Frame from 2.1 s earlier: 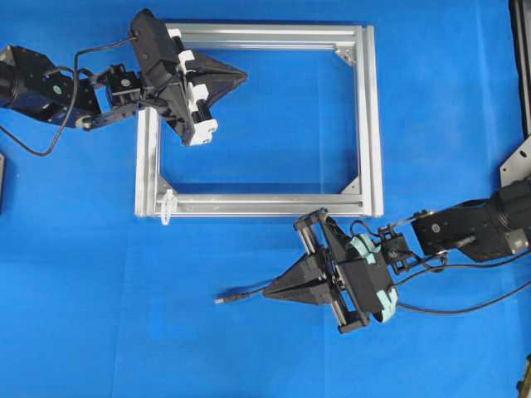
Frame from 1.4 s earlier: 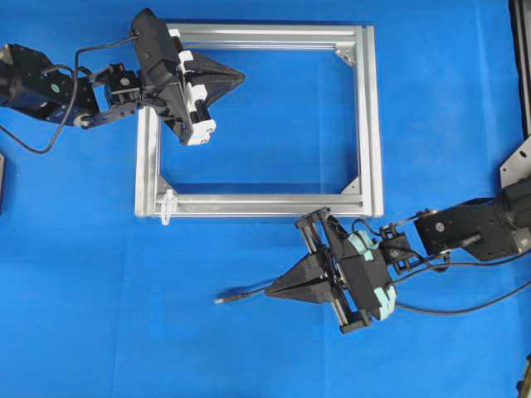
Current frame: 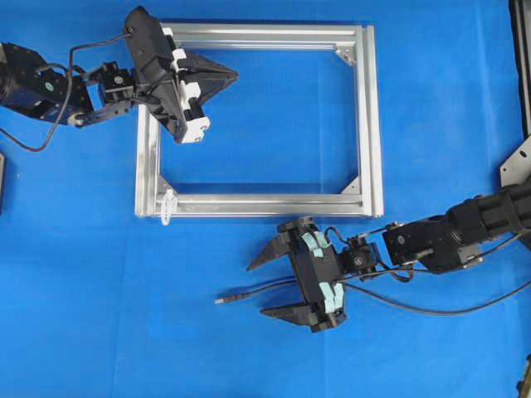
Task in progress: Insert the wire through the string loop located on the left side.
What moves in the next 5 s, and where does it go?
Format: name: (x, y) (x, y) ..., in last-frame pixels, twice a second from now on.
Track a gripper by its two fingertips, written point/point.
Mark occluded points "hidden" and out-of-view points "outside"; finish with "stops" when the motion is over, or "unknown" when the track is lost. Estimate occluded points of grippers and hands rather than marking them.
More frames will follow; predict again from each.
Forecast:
black wire with plug: (373, 296) (373, 296) (373, 294) (373, 292) (373, 290) (373, 289) (373, 289) (373, 284) (372, 258) (369, 236) (365, 237)
robot's right gripper: (260, 322)/(247, 269) (259, 316)/(249, 275) (253, 296)/(253, 295) (255, 294)/(254, 293) (257, 293)/(257, 292) (257, 293)/(256, 292) (257, 294)/(256, 292) (256, 292)/(256, 291) (257, 235)/(257, 234) (258, 201)/(258, 200) (258, 201)/(258, 200)

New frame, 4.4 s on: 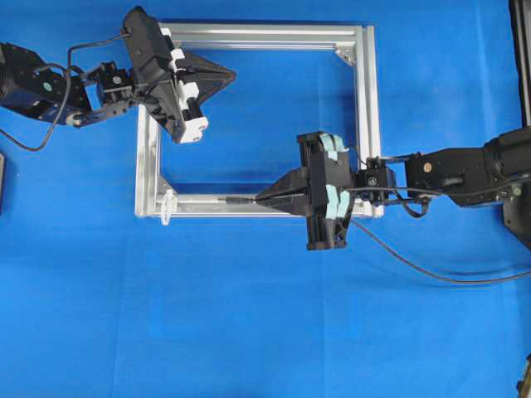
black wire with plug: (370, 235) (366, 237) (362, 239) (353, 244) (351, 245) (351, 245) (351, 245) (351, 245) (344, 243) (332, 244) (329, 245)
robot's right gripper: (258, 203)/(258, 202) (258, 201)/(258, 200) (241, 200)/(241, 199) (217, 202)/(217, 201) (213, 203)/(213, 202) (214, 203)/(214, 202) (214, 203)/(214, 202) (213, 203)/(213, 202) (204, 206)/(204, 205) (175, 208)/(175, 207) (169, 208)/(169, 207)

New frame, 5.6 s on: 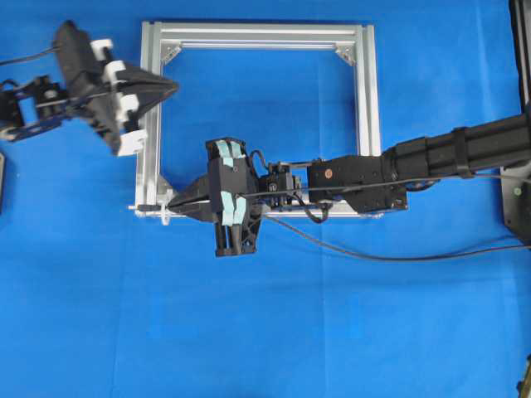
robot's left gripper: (171, 87)/(173, 90) (135, 90)/(136, 93) (143, 145)/(144, 149) (141, 203)/(140, 207) (141, 196)/(138, 214) (145, 178)/(135, 236) (148, 183)/(140, 238) (148, 183)/(140, 238) (148, 184)/(141, 231) (148, 198)/(148, 206) (147, 198)/(146, 206)
robot's right gripper: (170, 207)/(170, 206) (170, 206)/(170, 205) (170, 204)/(170, 203) (170, 203)/(170, 202) (169, 203)/(169, 202) (169, 203)/(169, 202) (169, 203)/(169, 202) (169, 203)/(169, 202) (169, 203)/(169, 202) (169, 201)/(169, 200) (170, 212)/(171, 194)

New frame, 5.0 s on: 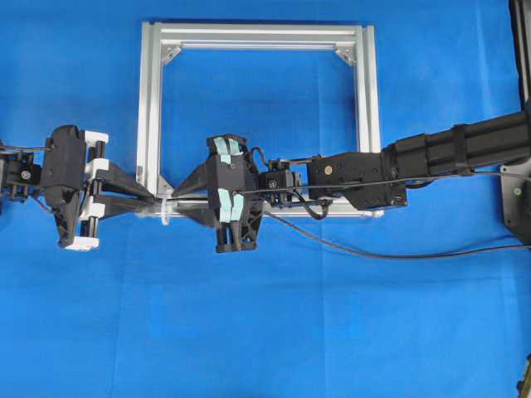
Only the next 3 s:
black wire with plug: (329, 243) (321, 244) (313, 245) (303, 248) (294, 251) (298, 252) (306, 251)
robot's left gripper: (147, 198)/(146, 206) (143, 198)/(142, 206) (102, 195)/(101, 203) (66, 191)/(64, 200) (69, 192)/(67, 201) (73, 179)/(64, 219) (74, 171)/(63, 219)
robot's right gripper: (170, 214)/(171, 193) (170, 231)/(172, 177) (170, 231)/(172, 177) (170, 231)/(172, 177) (170, 231)/(172, 177) (169, 231)/(171, 177) (165, 228)/(167, 172)

